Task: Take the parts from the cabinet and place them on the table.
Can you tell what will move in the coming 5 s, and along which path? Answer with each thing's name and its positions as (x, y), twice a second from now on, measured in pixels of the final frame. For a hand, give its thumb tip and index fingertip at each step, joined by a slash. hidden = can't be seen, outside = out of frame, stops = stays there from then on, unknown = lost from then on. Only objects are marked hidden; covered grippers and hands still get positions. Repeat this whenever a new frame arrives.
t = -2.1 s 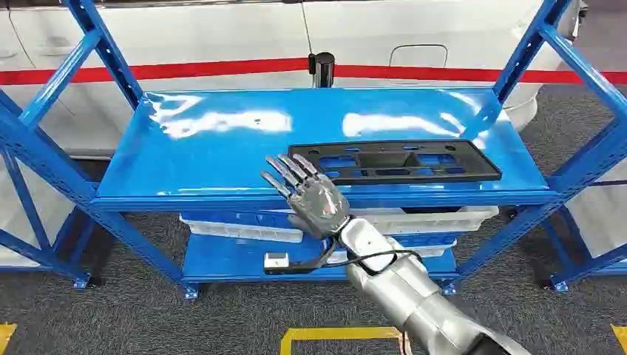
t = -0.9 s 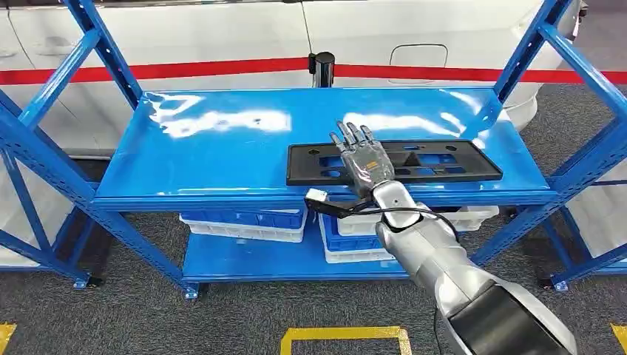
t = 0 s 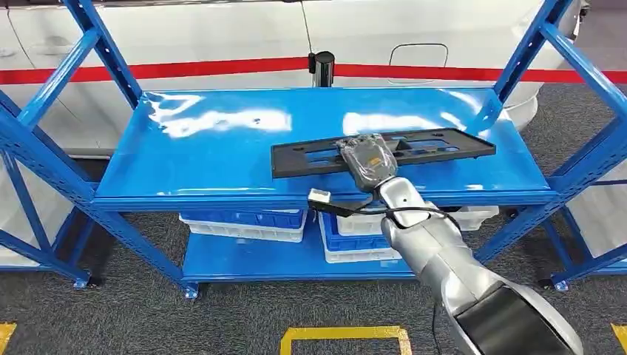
black plastic license plate holder: (382, 153) (369, 141) (376, 155) (371, 152) (372, 150) (373, 149) (377, 149) (378, 148) (384, 148) (385, 145) (398, 143)
right robot hand: (351, 167)/(338, 143) (346, 154)/(336, 130) (352, 167)/(344, 145) (344, 163)/(338, 141) (346, 162)/(340, 139) (346, 162)/(340, 139) (351, 160)/(346, 138) (352, 159)/(348, 135) (360, 159)/(355, 134) (362, 154)/(358, 130) (374, 152)/(371, 128)

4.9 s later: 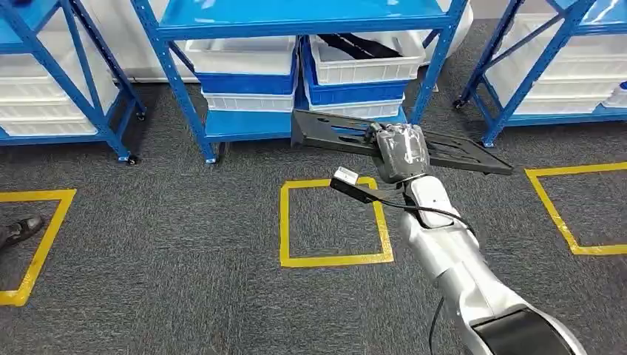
black plastic license plate holder: (399, 143) (395, 144) (401, 143) (404, 143) (408, 143) (427, 143) (452, 142) (482, 141) (504, 141) (516, 141) (520, 139)
right robot hand: (374, 152)/(371, 127) (373, 153)/(371, 128) (378, 152)/(376, 127) (381, 151)/(378, 127) (385, 150)/(382, 125) (400, 148)/(399, 123) (420, 144)/(422, 119) (446, 140)/(450, 114) (464, 139)/(471, 111) (474, 139)/(483, 110) (481, 137)/(490, 108)

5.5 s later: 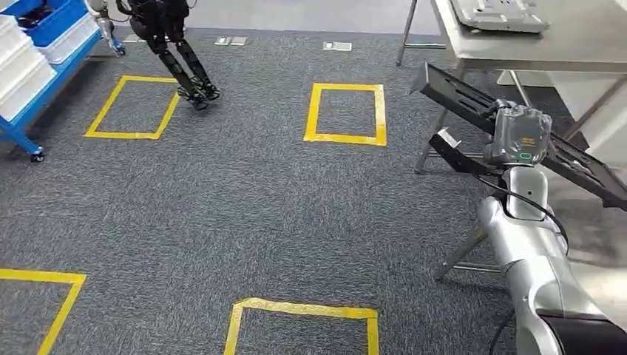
black plastic license plate holder: (524, 136) (532, 140) (540, 143) (568, 135) (558, 157) (529, 183) (519, 188) (515, 189) (515, 189) (523, 195) (536, 204)
right robot hand: (487, 135)/(497, 105) (496, 140)/(507, 111) (505, 144)/(516, 116) (533, 136)/(547, 108) (526, 145)/(569, 91) (515, 138)/(569, 92) (539, 142)/(587, 99) (544, 138)/(589, 91) (537, 129)/(580, 73) (528, 121)/(572, 65) (517, 112)/(564, 65)

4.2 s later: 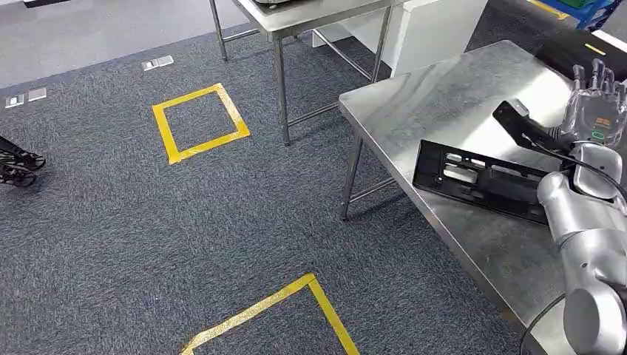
black plastic license plate holder: (515, 189) (528, 199) (541, 208) (565, 227) (597, 249) hidden hidden hidden hidden hidden hidden
right robot hand: (534, 126)/(577, 66) (523, 117)/(569, 65) (513, 109)/(561, 65) (508, 105)/(558, 65) (497, 106)/(545, 66) (486, 108)/(531, 69) (479, 112)/(522, 72) (473, 117)/(514, 76) (466, 124)/(507, 83) (465, 126)/(505, 86) (460, 127)/(500, 86)

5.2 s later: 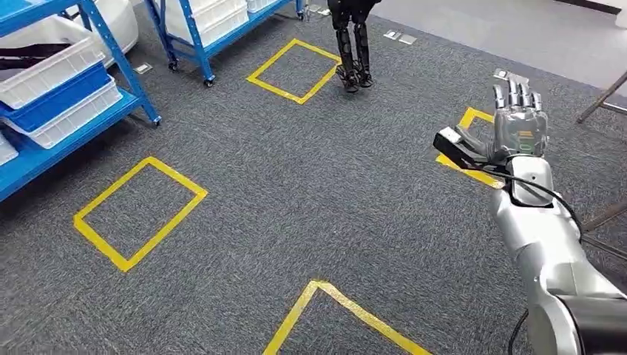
black plastic license plate holder: hidden hidden hidden (615, 47) (525, 35) (462, 10) hidden hidden hidden hidden hidden
right robot hand: (458, 127)/(497, 85) (458, 137)/(496, 95) (430, 146)/(462, 104) (383, 250)/(404, 216) (372, 316)/(394, 293) outside outside outside outside outside outside
human hand on the right: outside outside outside outside (542, 29)/(534, 38) (487, 22)/(474, 31) (506, 79)/(509, 87) (501, 54)/(499, 60) (565, 55)/(564, 60) (601, 71)/(597, 77) outside
human hand on the left: outside outside outside outside outside outside outside (16, 49)/(25, 55) (45, 35)/(54, 41) (79, 30)/(87, 36) (74, 36)/(82, 41)

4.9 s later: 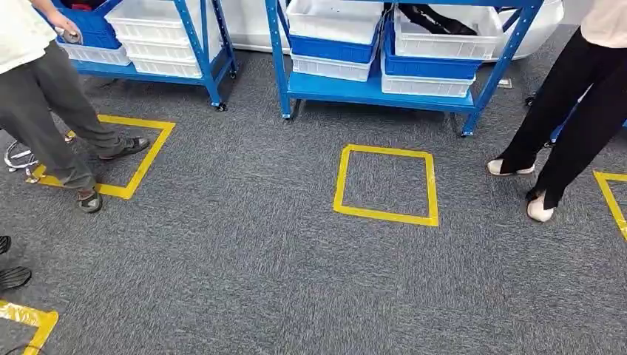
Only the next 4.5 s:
black plastic license plate holder: hidden hidden (446, 0) (417, 1) (387, 2) (354, 5) (321, 7) (303, 14) (309, 26) (312, 33)
human hand on the left: (73, 35)/(81, 40) (76, 37)/(85, 42) (56, 58)/(66, 65) outside outside outside outside outside outside outside

